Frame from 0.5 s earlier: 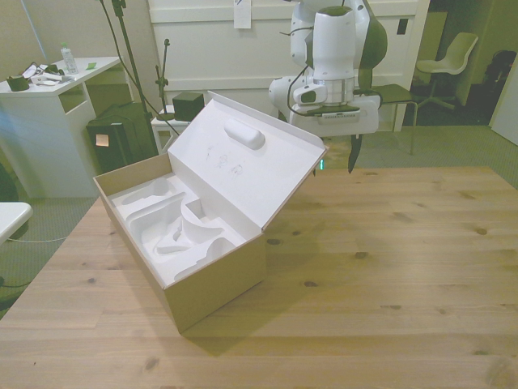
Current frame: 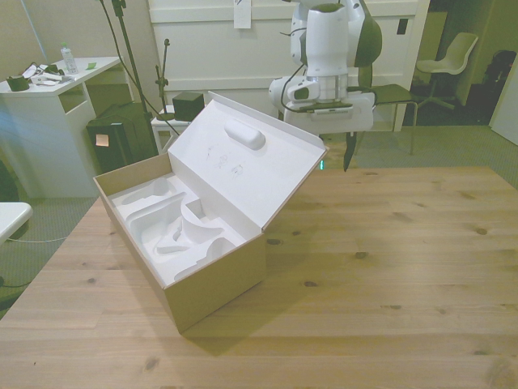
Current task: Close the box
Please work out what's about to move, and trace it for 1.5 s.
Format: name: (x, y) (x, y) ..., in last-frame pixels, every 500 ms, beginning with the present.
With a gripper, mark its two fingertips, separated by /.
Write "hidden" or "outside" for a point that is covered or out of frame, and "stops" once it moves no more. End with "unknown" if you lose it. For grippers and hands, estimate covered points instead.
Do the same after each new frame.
cardboard box lid: (244, 157) (235, 152) (205, 154) (170, 211)
robot gripper: (308, 173)/(346, 171) (245, 126)/(288, 122) (175, 100)/(210, 96) (231, 135)/(273, 131)

